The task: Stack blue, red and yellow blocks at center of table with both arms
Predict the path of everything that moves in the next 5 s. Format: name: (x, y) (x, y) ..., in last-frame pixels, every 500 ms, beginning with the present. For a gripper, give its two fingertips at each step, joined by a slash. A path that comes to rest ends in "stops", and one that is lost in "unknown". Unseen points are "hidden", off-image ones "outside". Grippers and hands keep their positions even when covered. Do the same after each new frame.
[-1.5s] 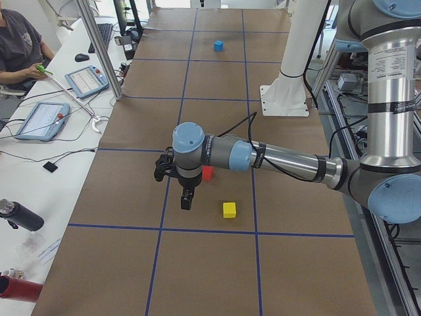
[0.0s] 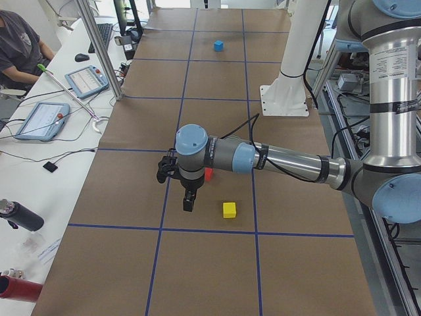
blue block: (218, 46) (218, 46) (218, 46) (218, 46) (218, 46) (218, 46) (218, 46) (219, 46) (219, 46) (217, 47) (211, 56)
robot's right gripper: (208, 11)/(208, 5) (211, 20)/(211, 15) (213, 33)/(215, 27) (217, 39)/(219, 34) (218, 43)/(222, 38) (218, 46)/(224, 41) (217, 49)/(223, 43) (217, 50)/(222, 45) (218, 50)/(221, 47) (215, 52)/(218, 49) (205, 64)/(209, 60)

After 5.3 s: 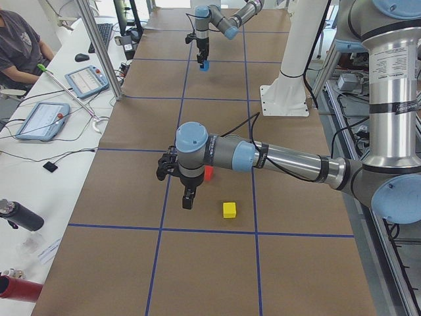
blue block: (205, 65) (201, 83) (202, 90) (202, 93) (203, 94) stops
robot's left gripper: (189, 207)/(195, 185) (189, 208)/(195, 186) (189, 207)/(195, 186) (190, 208)/(195, 186) (190, 208)/(195, 186) (190, 207)/(195, 186) (190, 207)/(195, 185) (190, 207)/(195, 185) (190, 207)/(195, 185) (189, 200)/(192, 179) (196, 187)/(197, 168)
robot's right gripper: (202, 74)/(205, 71) (201, 90)/(202, 86) (202, 96)/(203, 91) (201, 98)/(203, 93) (202, 100)/(204, 95) (203, 100)/(204, 95) (203, 101)/(205, 96) (204, 101)/(205, 96) (203, 101)/(205, 95) (202, 96)/(204, 88) (206, 74)/(208, 67)

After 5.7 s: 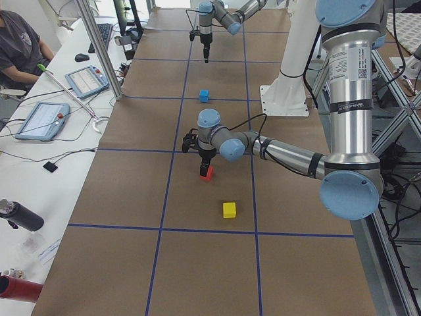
red block: (207, 173) (207, 173) (207, 173) (207, 173) (207, 173) (207, 172) (206, 171) (204, 150) (201, 130) (200, 114) (199, 97)
robot's left gripper: (204, 176)/(209, 161) (204, 173)/(211, 160) (202, 174)/(210, 161) (202, 177)/(210, 163) (203, 178)/(210, 164) (203, 179)/(209, 165) (205, 176)/(208, 168) (204, 156)/(207, 148) (200, 117)/(202, 110) (197, 99)/(198, 93) (198, 92)/(198, 86)
robot's right gripper: (208, 65)/(209, 59) (208, 64)/(209, 57) (208, 64)/(209, 57) (208, 64)/(209, 57) (208, 64)/(209, 57) (208, 63)/(209, 57) (208, 64)/(209, 57) (208, 63)/(209, 56) (208, 56)/(209, 49) (208, 41)/(208, 35) (209, 38)/(208, 32)

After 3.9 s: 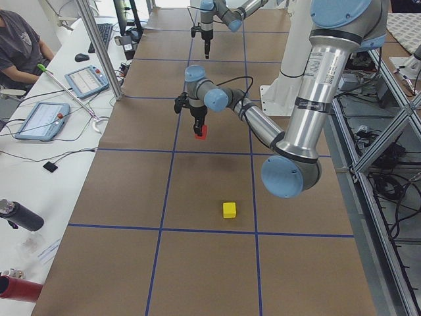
red block: (201, 132) (200, 116) (199, 99) (199, 88) (200, 88) (202, 88) stops
robot's left gripper: (200, 121)/(201, 114) (198, 101)/(199, 94) (197, 93)/(198, 87) (199, 91)/(200, 85) (200, 92)/(201, 86) stops
robot's right gripper: (208, 57)/(209, 51) (208, 42)/(208, 36) (209, 38)/(208, 32) stops

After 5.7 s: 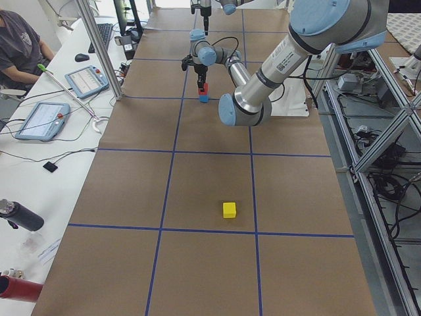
robot's left gripper: (203, 93)/(204, 87) (203, 93)/(204, 87) (202, 93)/(204, 86) (202, 92)/(205, 83) (207, 96)/(210, 86) (213, 134)/(216, 122) (209, 185)/(214, 169) (209, 211)/(212, 193) (219, 220)/(218, 201) (222, 219)/(221, 200) (228, 220)/(227, 202)

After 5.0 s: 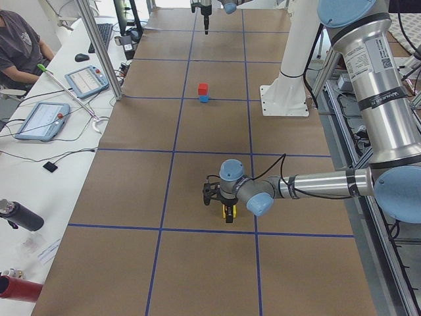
yellow block: (229, 210) (229, 210) (230, 208) (221, 173) (209, 132) (197, 91) (194, 83) (197, 82) (201, 81) stops
robot's left gripper: (228, 220)/(227, 202) (229, 220)/(228, 202) (229, 213)/(229, 202) (214, 168)/(214, 159) (204, 112)/(206, 106) (196, 90)/(198, 85) (192, 86)/(195, 80) (197, 86)/(199, 81) (200, 85)/(202, 80) stops

